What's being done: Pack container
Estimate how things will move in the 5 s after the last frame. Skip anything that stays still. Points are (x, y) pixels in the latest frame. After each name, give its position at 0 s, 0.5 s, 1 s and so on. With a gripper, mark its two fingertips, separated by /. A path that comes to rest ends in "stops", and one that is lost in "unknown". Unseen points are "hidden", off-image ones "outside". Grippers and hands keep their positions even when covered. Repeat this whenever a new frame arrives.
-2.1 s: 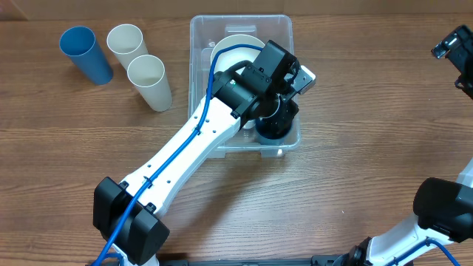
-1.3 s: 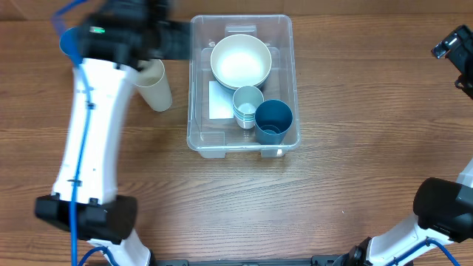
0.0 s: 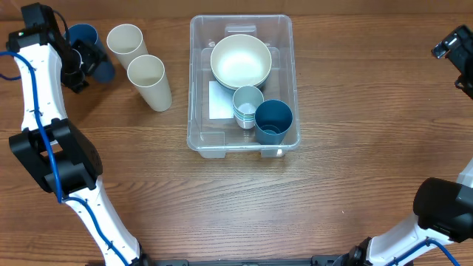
tall blue cup: (91, 53) (92, 53) (92, 53) (84, 26) (120, 19) (289, 80) (268, 98) (270, 105) (272, 112) (274, 118) (274, 118)
robot's left gripper: (93, 81)/(111, 60) (62, 56)/(85, 31) (63, 63)/(83, 39) (87, 67)/(87, 67) outside (264, 75)/(264, 75) (245, 94)/(245, 94) (250, 101)/(250, 101) (243, 96)/(261, 106) (128, 61)/(164, 62) (150, 73)/(175, 81)

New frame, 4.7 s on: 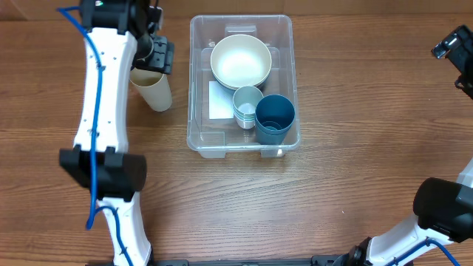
tall cream cup: (150, 82) (150, 82) (160, 92) hidden (211, 125) stops
tall cream cup: hidden (130, 52) (130, 52) (130, 52) (130, 52) (130, 52) (130, 52) (130, 52) (149, 63) (181, 81) (210, 98)
robot's left gripper: (137, 65)/(169, 71) (161, 79)/(167, 81) (176, 91)/(177, 91) (204, 88)/(204, 88) (221, 130)/(221, 130) (215, 134)/(233, 143) (194, 62)/(228, 76) (124, 40)/(156, 39) (148, 49)/(149, 49) (172, 38)/(173, 38) (227, 99)/(227, 99)

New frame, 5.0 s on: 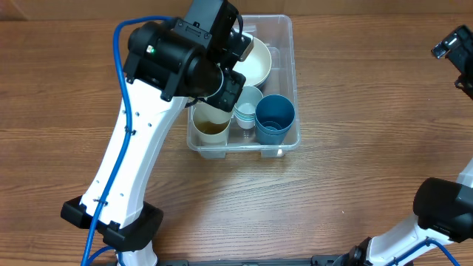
tall cream cup: (210, 98) (211, 105) (211, 111) (212, 117) stops
robot's left gripper: (227, 99)/(227, 99) (223, 110)/(223, 110) (207, 103)/(226, 112) (114, 111)/(174, 125) (34, 159)/(98, 149) (113, 145)/(157, 148) (125, 155)/(164, 157) stops
robot's right gripper: (434, 54)/(465, 86) (434, 54)/(466, 86) (434, 54)/(465, 86) (434, 54)/(465, 86) (434, 54)/(465, 86) (434, 54)/(465, 86) (434, 54)/(466, 86) (397, 41)/(433, 66) (369, 27)/(418, 30) (335, 146)/(373, 143) (331, 153)/(368, 151)

